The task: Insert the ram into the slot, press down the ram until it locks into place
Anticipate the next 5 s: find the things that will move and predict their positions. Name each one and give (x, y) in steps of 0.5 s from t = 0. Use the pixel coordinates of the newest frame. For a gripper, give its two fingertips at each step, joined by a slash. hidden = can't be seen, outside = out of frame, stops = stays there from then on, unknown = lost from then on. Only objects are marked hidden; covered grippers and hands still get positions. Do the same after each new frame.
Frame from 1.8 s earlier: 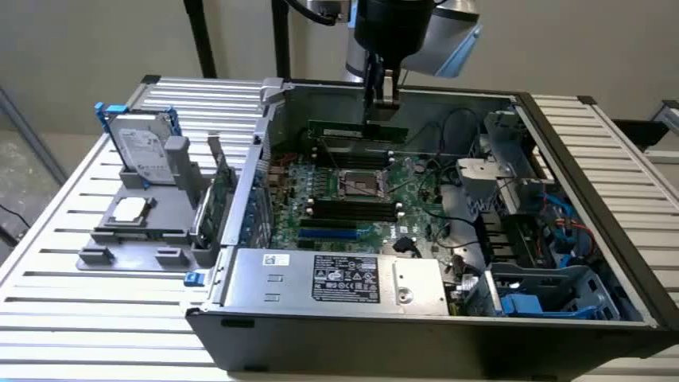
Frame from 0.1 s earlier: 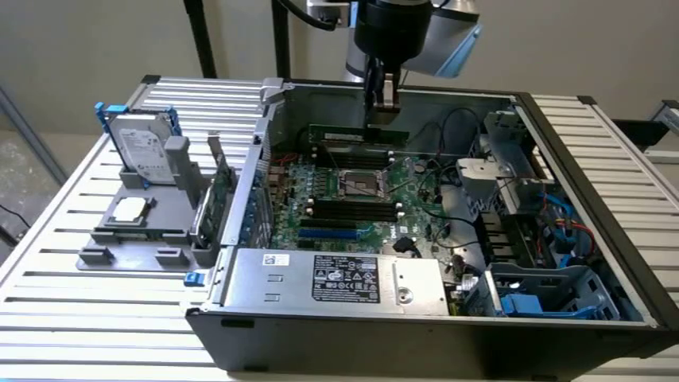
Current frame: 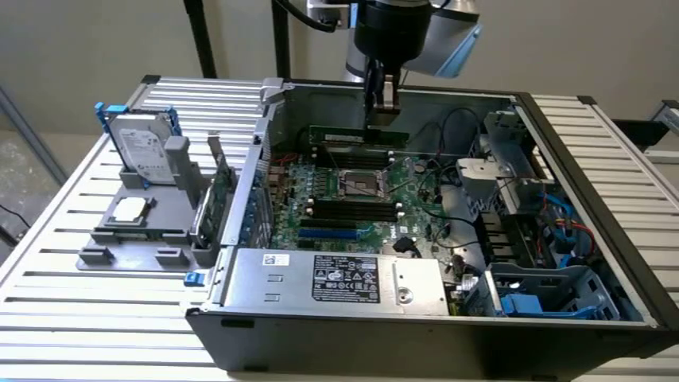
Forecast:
green RAM stick: (359, 137) (359, 142) (360, 148) (363, 153) (363, 158) (363, 164) (363, 170) (362, 175) (361, 180) (359, 185) (358, 189)
gripper: (371, 135)/(371, 136) (371, 140)/(371, 141) (370, 145)/(370, 147) (374, 151)/(374, 152) (375, 155)/(375, 157) (374, 161)/(375, 162) (374, 166)/(374, 168) (373, 172)/(373, 174) (372, 177)/(372, 179) (370, 182)/(370, 183) (369, 186)/(369, 187)

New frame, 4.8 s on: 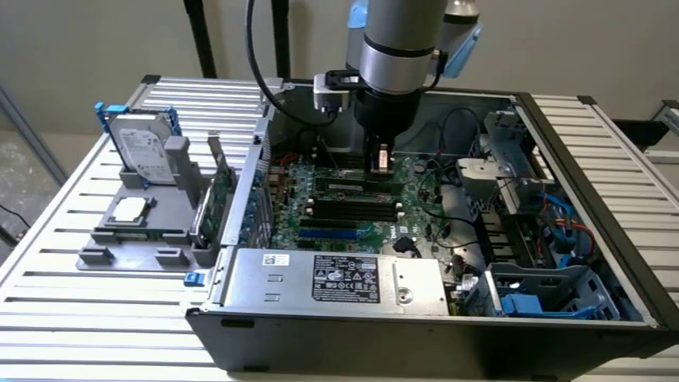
green RAM stick: (359, 188) (357, 192) (356, 196) (355, 200) (354, 203) stops
gripper: (369, 184)/(369, 186) (368, 188)/(368, 190) (367, 193)/(367, 194) (365, 197)/(365, 198) (365, 200)/(365, 202) stops

